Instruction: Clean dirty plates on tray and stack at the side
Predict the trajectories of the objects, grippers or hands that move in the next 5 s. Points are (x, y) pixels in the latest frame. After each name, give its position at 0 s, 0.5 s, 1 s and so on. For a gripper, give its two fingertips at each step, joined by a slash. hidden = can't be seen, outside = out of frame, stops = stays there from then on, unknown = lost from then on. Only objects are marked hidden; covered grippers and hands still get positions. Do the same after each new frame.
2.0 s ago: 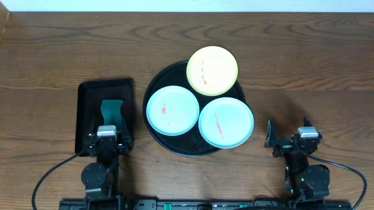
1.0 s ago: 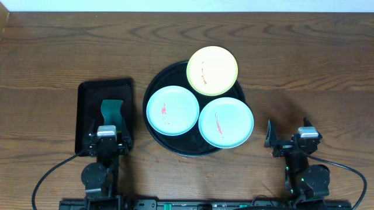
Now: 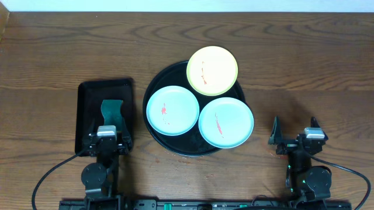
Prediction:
robot's left gripper: (99, 120)/(125, 120) (98, 119)/(124, 118) (88, 104)/(116, 102) (82, 97)/(112, 95) (85, 94)/(113, 92) (85, 95)/(113, 91) (89, 97)/(115, 90) (87, 99)/(111, 91) (84, 101)/(109, 93) (97, 109)/(118, 105) (106, 113)/(121, 112)
robot's right gripper: (278, 117)/(311, 118) (275, 116)/(308, 115) (275, 110)/(311, 106) (256, 84)/(289, 72) (234, 74)/(258, 64) (204, 81)/(226, 76) (195, 92)/(209, 89) (196, 101)/(202, 100) (198, 102)/(198, 102) stops

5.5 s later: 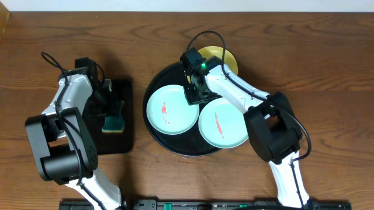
green and yellow sponge: (113, 116) (115, 116) (115, 117) (108, 109) (115, 107) (134, 110) (154, 112) (165, 113) (162, 113) (169, 106) (172, 104)
robot's left gripper: (107, 116)/(119, 114) (112, 116)/(118, 115) (115, 115)/(117, 115) (107, 105)/(108, 105) (113, 104)/(114, 103) (147, 94)/(149, 94) (159, 109)/(161, 108) (171, 108)/(172, 108) (158, 107)/(160, 106) (173, 106)/(174, 106) (161, 104)/(162, 103)

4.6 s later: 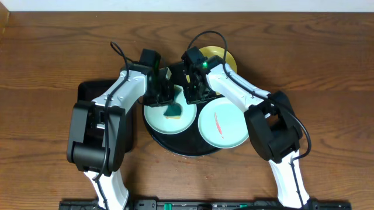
green and yellow sponge: (172, 104) (172, 104) (172, 103) (173, 107) (173, 112) (165, 106) (143, 98) (114, 98) (104, 99) (100, 100) (100, 100)
light blue plate: (170, 109) (170, 109) (170, 109) (170, 109) (170, 110) (169, 107) (169, 107) (169, 107) (173, 98) (174, 88) (174, 78)
robot's left gripper: (172, 102)/(174, 102) (159, 108)/(161, 108) (172, 106)/(173, 106) (157, 106)/(158, 105) (172, 114)/(174, 114) (163, 104)/(164, 104) (141, 90)/(143, 90) (109, 93)/(111, 93) (96, 95)/(98, 94) stops
robot's right gripper: (195, 101)/(195, 101) (195, 101)/(195, 101) (195, 101)/(195, 101) (195, 101)/(195, 101) (195, 101)/(195, 101) (194, 101)/(194, 101) (194, 101)/(194, 101) (193, 100)/(193, 100) (195, 83)/(195, 83) (195, 71)/(195, 71) (194, 70)/(194, 70)

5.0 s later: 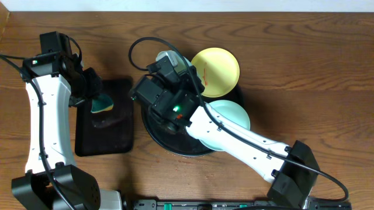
green and yellow sponge: (100, 100) (101, 100) (109, 98) (116, 97) (116, 97) (116, 97) (116, 97) (116, 97) (116, 97) (116, 97) (121, 96)
light blue plate: (174, 78) (173, 81) (189, 85) (255, 72) (276, 88) (274, 92) stops
light blue plate: (222, 125) (222, 125) (222, 125) (222, 125) (222, 125) (222, 125) (222, 125) (221, 126) (220, 126) (191, 116) (187, 123)
robot's left gripper: (96, 94)/(98, 93) (96, 94)/(98, 93) (107, 93)/(108, 92) (113, 91)/(114, 90) stops
robot's right gripper: (194, 70)/(194, 70) (190, 76)/(190, 76) (212, 73)/(212, 73) (292, 72)/(292, 72) (301, 94)/(301, 94) (291, 104)/(298, 107) (258, 101)/(265, 102) (245, 123)/(251, 124) (246, 127)/(246, 127) (216, 112)/(216, 112) (210, 119)/(215, 119)

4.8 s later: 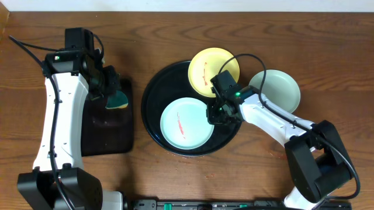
green and yellow sponge: (116, 97) (130, 94) (142, 97) (150, 99) (167, 104) (178, 119) (182, 115) (186, 116) (184, 120) (179, 122) (174, 122)
robot's left gripper: (113, 90)/(114, 90) (127, 88)/(129, 88) (139, 92)/(141, 92) (148, 94)/(149, 93) (164, 101)/(166, 101) (178, 117)/(179, 117) (186, 108)/(187, 108) (179, 121)/(180, 121) (181, 113)/(182, 112) (190, 117)/(192, 117) (172, 121)/(174, 120)

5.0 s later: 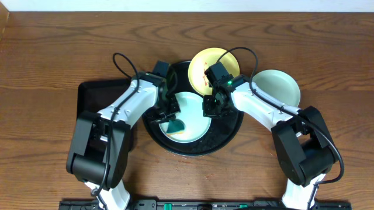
green and yellow sponge: (174, 122) (185, 123) (179, 120) (187, 116) (190, 122) (185, 122) (167, 113) (150, 105) (139, 99) stops
light blue plate: (185, 117) (185, 116) (184, 116) (185, 116) (186, 116) (185, 117) (184, 117) (184, 117) (187, 109) (198, 90) (193, 90)
robot's left gripper: (172, 121)/(174, 120) (186, 120)/(187, 120) (177, 120)/(179, 120) (183, 109)/(185, 109) (176, 118)/(177, 118) (192, 117)/(193, 117) (166, 113)/(168, 113) (143, 94)/(144, 93) (135, 94)/(137, 93) stops
robot's right gripper: (211, 114)/(211, 114) (211, 114)/(211, 114) (211, 114)/(211, 114) (211, 114)/(211, 114) (212, 114)/(212, 114) (212, 114)/(212, 114) (211, 114)/(211, 114) (208, 111)/(208, 111) (212, 97)/(212, 97) (221, 82)/(221, 82) (210, 83)/(210, 83)

